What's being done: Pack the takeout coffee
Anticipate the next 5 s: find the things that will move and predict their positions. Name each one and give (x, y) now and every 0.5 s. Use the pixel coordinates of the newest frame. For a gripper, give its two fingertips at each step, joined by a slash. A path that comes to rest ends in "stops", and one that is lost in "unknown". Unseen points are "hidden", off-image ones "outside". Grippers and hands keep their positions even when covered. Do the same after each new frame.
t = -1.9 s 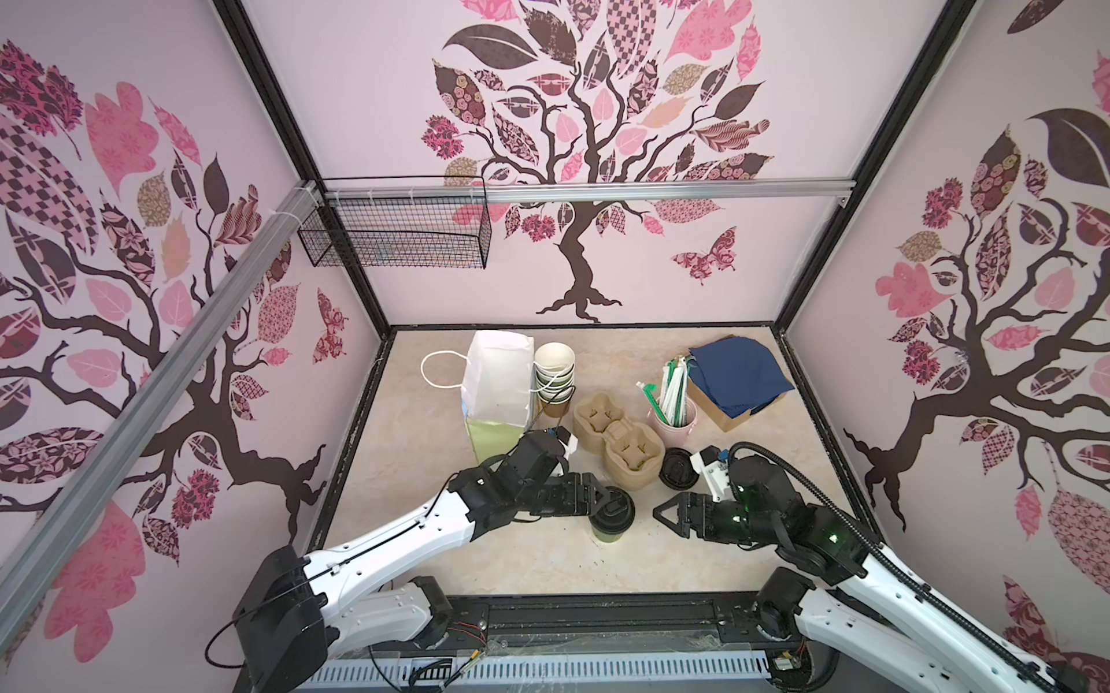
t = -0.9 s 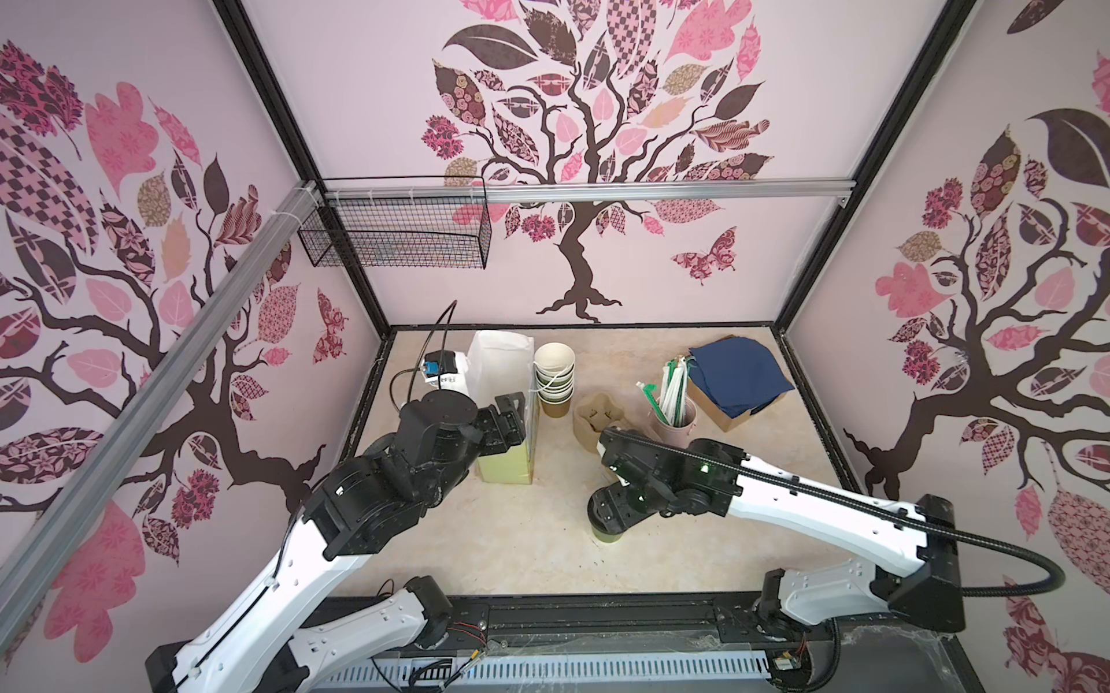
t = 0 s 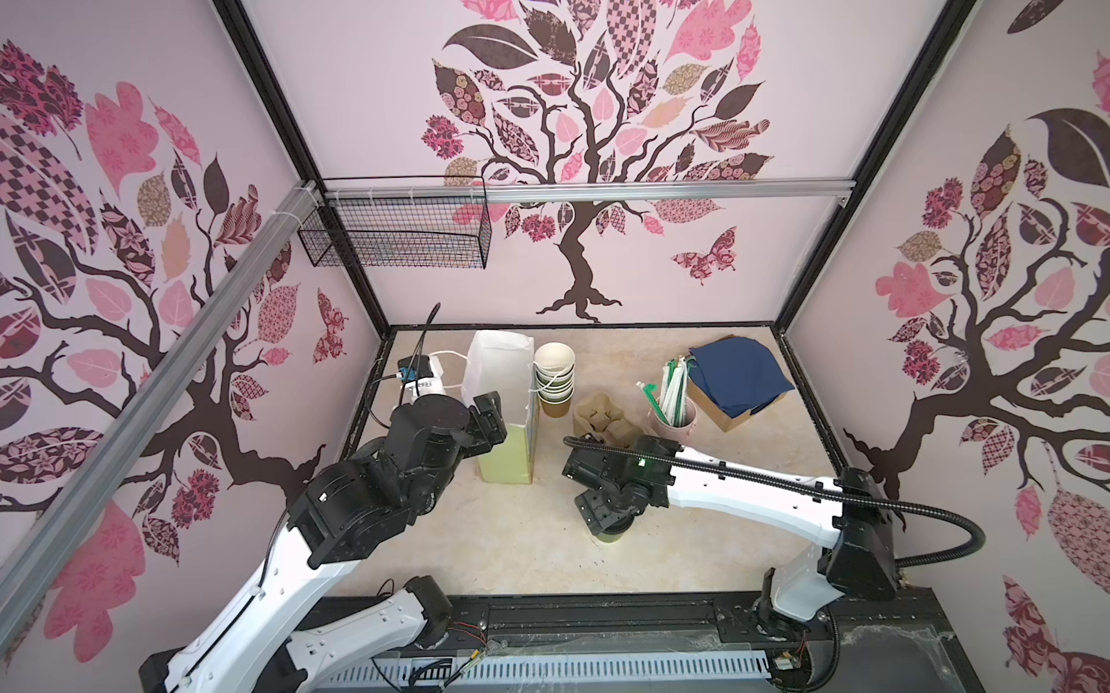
green coffee cup with black lid: (610, 515) (610, 515) (614, 516) (635, 512) (651, 510) stops
robot's left gripper: (450, 409)/(497, 396) (451, 409)/(498, 395) (451, 410)/(497, 396) (453, 410)/(499, 396) (454, 409)/(500, 395) (455, 409)/(501, 396) (520, 427)/(554, 425) (566, 482)/(591, 483) (581, 505)/(603, 506) (562, 477)/(587, 480) (481, 373)/(515, 366)
robot's right gripper: (589, 514)/(627, 492) (592, 517)/(628, 495) (597, 518)/(630, 499) (632, 509)/(667, 495) (635, 509)/(676, 493) (637, 510)/(679, 495) (638, 510)/(679, 495) (636, 513)/(676, 502) (633, 514)/(674, 502) (638, 477)/(681, 467) (621, 444)/(663, 430)

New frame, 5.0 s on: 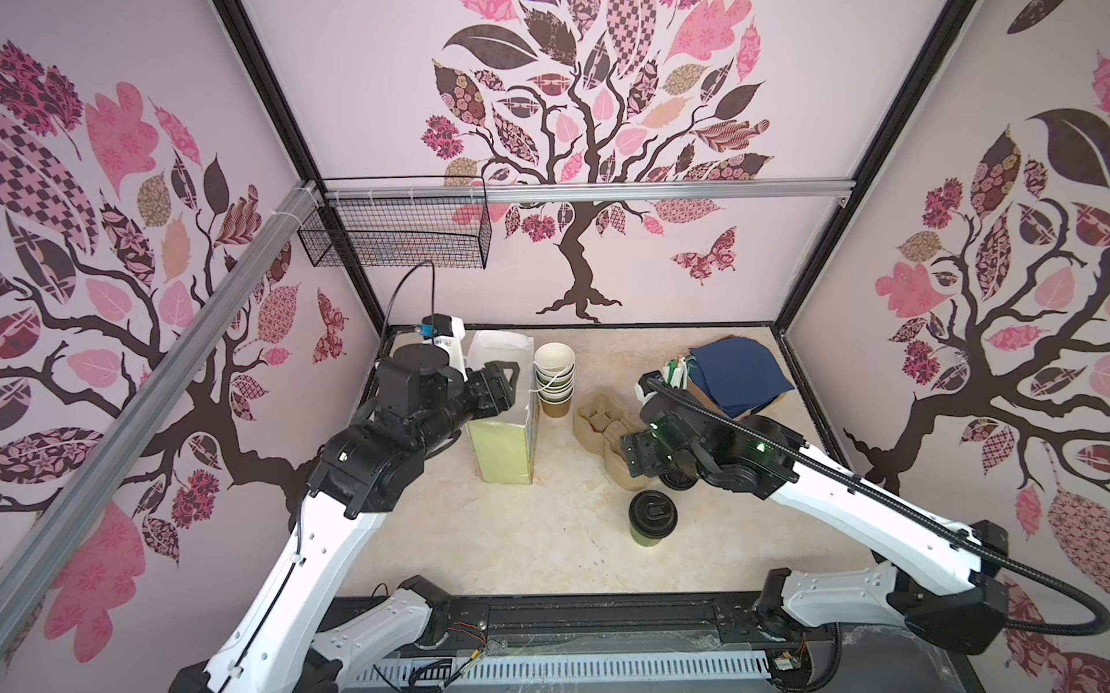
green and white paper bag: (499, 407) (499, 407) (499, 407) (499, 407) (499, 407) (499, 409) (506, 430) (538, 428) (538, 464) (529, 470) (519, 480)
robot's left gripper: (481, 373)/(514, 366) (412, 375)/(451, 356) (436, 373)/(463, 363) (454, 362)/(474, 359) (458, 366)/(468, 365) (464, 366)/(466, 366) (470, 386)/(472, 385) (490, 400)/(491, 399) (491, 435)/(492, 434) (481, 444)/(482, 443) (479, 443)/(481, 443)
robot's right gripper: (621, 444)/(663, 430) (605, 430)/(643, 415) (604, 429)/(640, 415) (610, 429)/(646, 423) (618, 425)/(652, 422) (622, 422)/(656, 420) (636, 420)/(670, 421) (638, 398)/(673, 400) (622, 405)/(658, 404) (621, 396)/(658, 392) (610, 411)/(645, 403)

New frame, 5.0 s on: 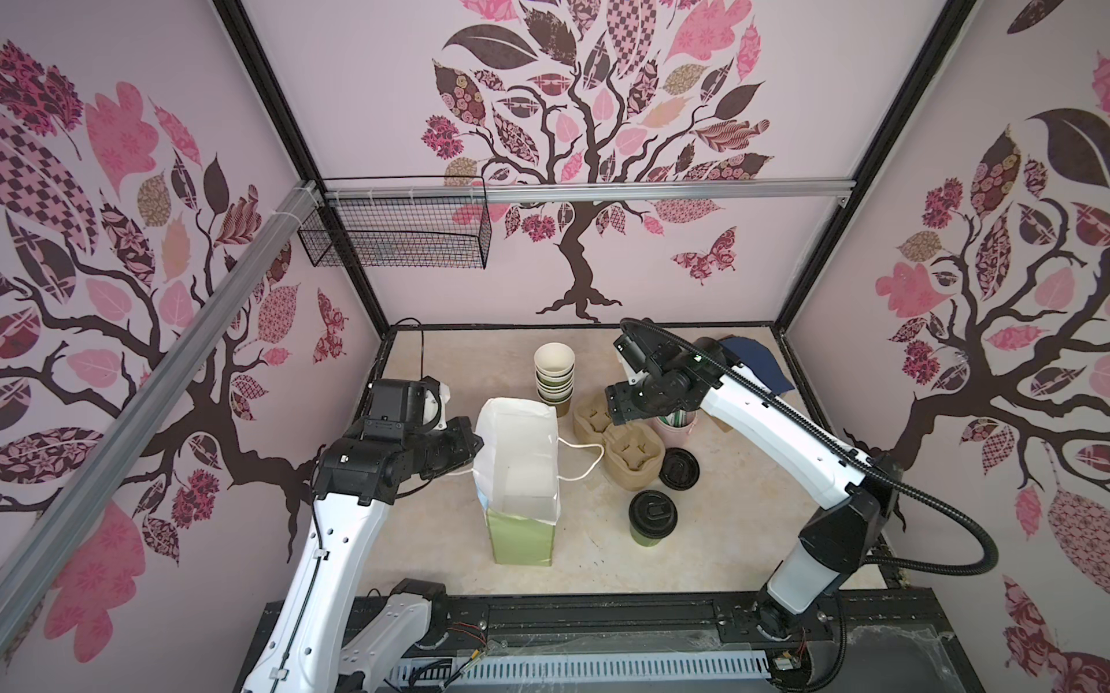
robot's right gripper: (610, 411)/(645, 403) (607, 430)/(639, 418) (609, 436)/(638, 423) (606, 434)/(630, 421) stops

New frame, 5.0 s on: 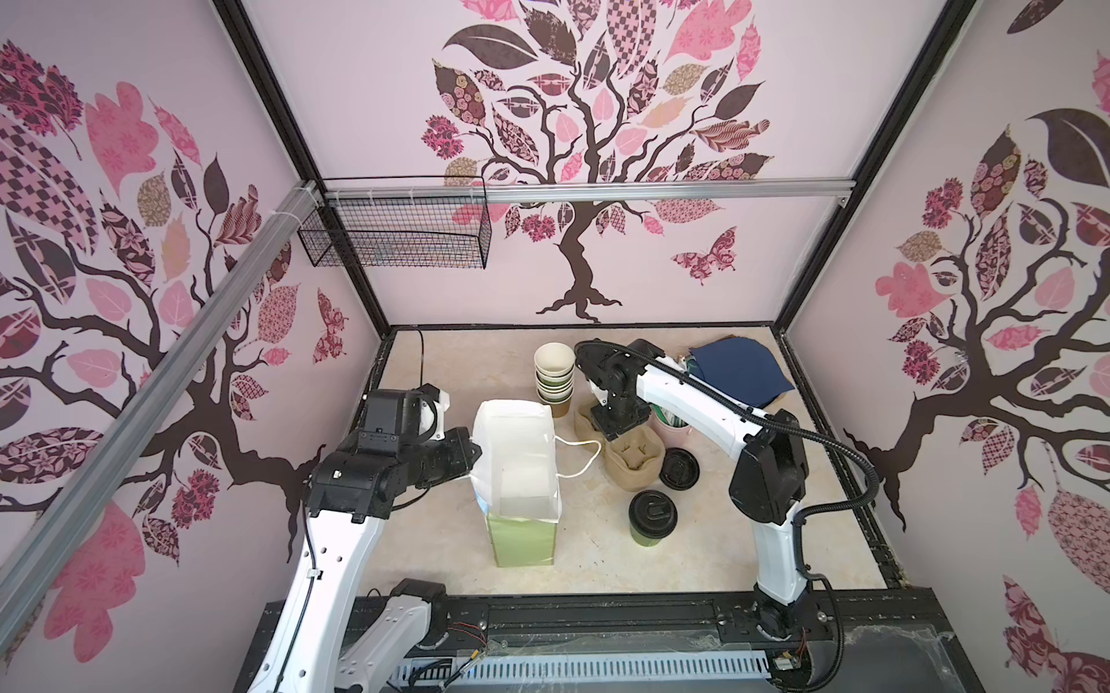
green and white paper bag: (519, 480) (519, 480) (519, 480) (515, 482) (519, 480) (520, 476) (527, 470) (528, 471) (529, 469) (530, 466) (541, 457)
brown pulp cup carrier: (617, 433) (617, 433) (617, 433) (617, 433) (619, 428) (619, 426) (618, 421) (621, 414) (619, 387) (618, 360) (600, 352)
robot's left gripper: (477, 452)/(479, 451) (477, 452)/(479, 451) (477, 452)/(479, 451) (474, 451)/(482, 448) (478, 449)/(479, 448) (479, 444)/(480, 444) (481, 445)/(482, 444) (481, 445)/(482, 444) (482, 444)/(483, 444) (485, 440)/(486, 439) (500, 429)/(501, 428)
robot's right gripper: (607, 436)/(627, 425) (608, 436)/(626, 426) (610, 435)/(625, 427) (611, 434)/(624, 427) (611, 430)/(624, 423) (612, 430)/(625, 423) (607, 421)/(621, 414) (610, 412)/(625, 407) (615, 392)/(632, 389) (610, 357)/(626, 356) (592, 350)/(607, 351)

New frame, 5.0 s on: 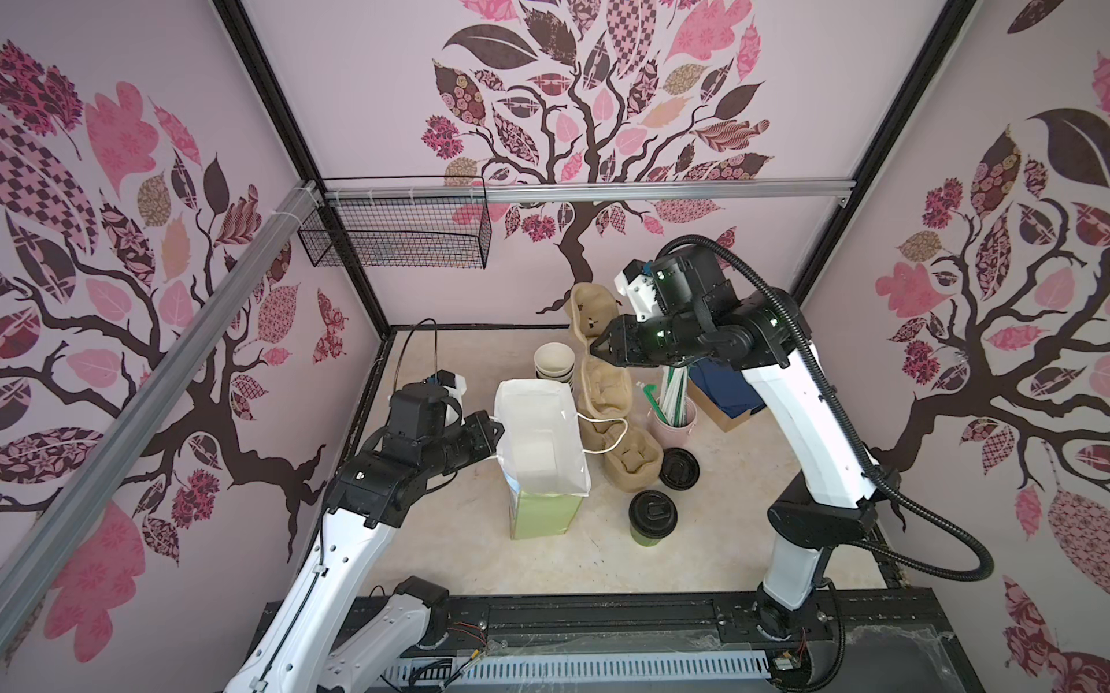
brown pulp cup carrier: (600, 352) (548, 386) (541, 411) (540, 426) (538, 441) (535, 448) (536, 453) (535, 459) (536, 467) (541, 478) (542, 478)
robot's right gripper: (592, 350)/(607, 351) (541, 382)/(556, 382) (531, 407)/(548, 407) (527, 427)/(544, 425) (525, 442)/(543, 440) (522, 453)/(540, 450) (524, 461)/(542, 457) (522, 464)/(545, 459) (504, 457)/(534, 452) (550, 415)/(585, 411) (561, 433)/(577, 431)

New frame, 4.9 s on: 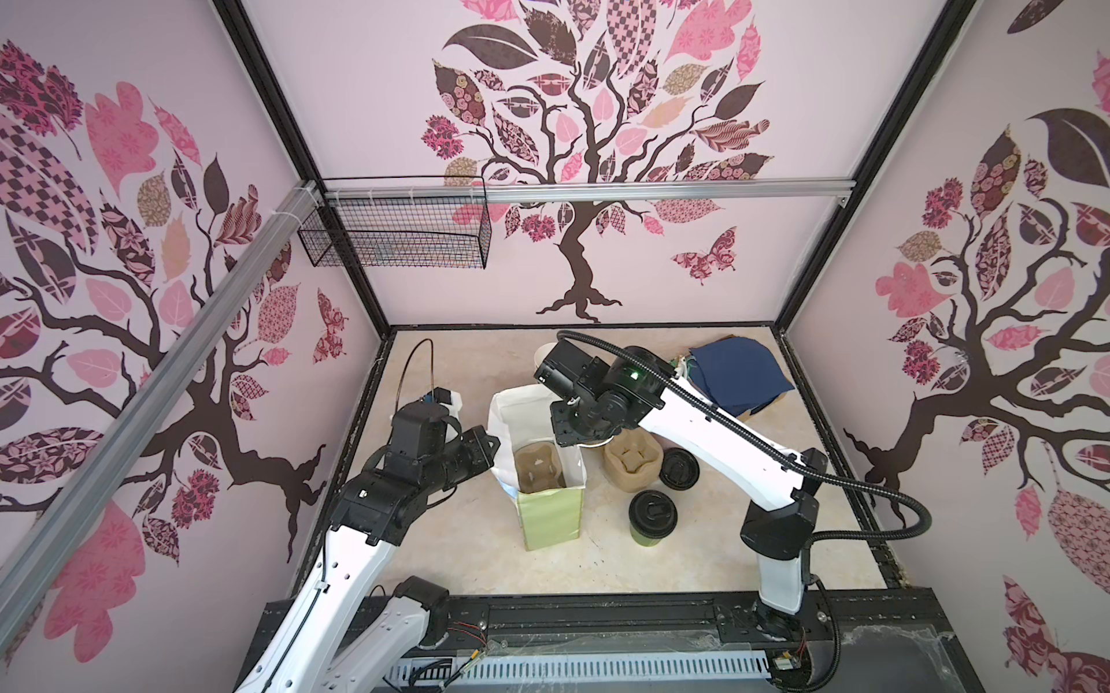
green and white paper bag: (539, 464) (529, 460) (493, 442) (492, 442) (512, 459) (531, 473) (539, 471) stops
brown pulp cup carrier: (543, 478) (532, 474) (495, 455) (501, 450) (524, 474) (535, 487) (542, 487) stops
robot's left gripper: (497, 443)/(498, 442) (490, 445)/(491, 444) (452, 442)/(454, 442) (451, 449)/(453, 448) (470, 459)/(471, 458) (491, 461)/(495, 459) (489, 465)/(501, 456) (488, 457)/(506, 445) (473, 440)/(495, 427) (455, 440)/(479, 427) (451, 442)/(475, 429)
robot's right gripper: (560, 431)/(581, 428) (555, 429)/(556, 428) (516, 419)/(518, 419) (519, 416)/(521, 416) (540, 435)/(541, 434) (558, 441)/(560, 440) (552, 443)/(573, 437) (550, 413)/(583, 405) (639, 450)/(673, 448) (652, 518)/(699, 519) (638, 510)/(687, 512)

